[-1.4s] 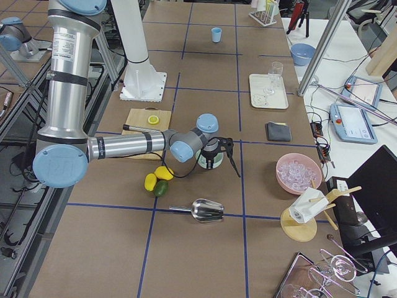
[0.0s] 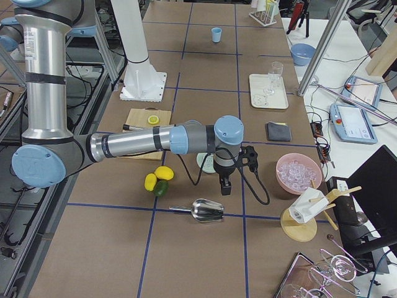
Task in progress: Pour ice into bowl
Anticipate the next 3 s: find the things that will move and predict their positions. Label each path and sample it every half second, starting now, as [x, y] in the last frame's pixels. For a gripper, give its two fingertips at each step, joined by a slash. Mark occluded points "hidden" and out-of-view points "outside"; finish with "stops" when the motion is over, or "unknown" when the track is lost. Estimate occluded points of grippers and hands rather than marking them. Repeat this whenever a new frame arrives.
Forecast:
robot's right gripper: [220, 171]/[224, 192] [214, 180]/[215, 201] [213, 181]/[214, 204] [213, 183]/[213, 205] [212, 186]/[211, 208] stops

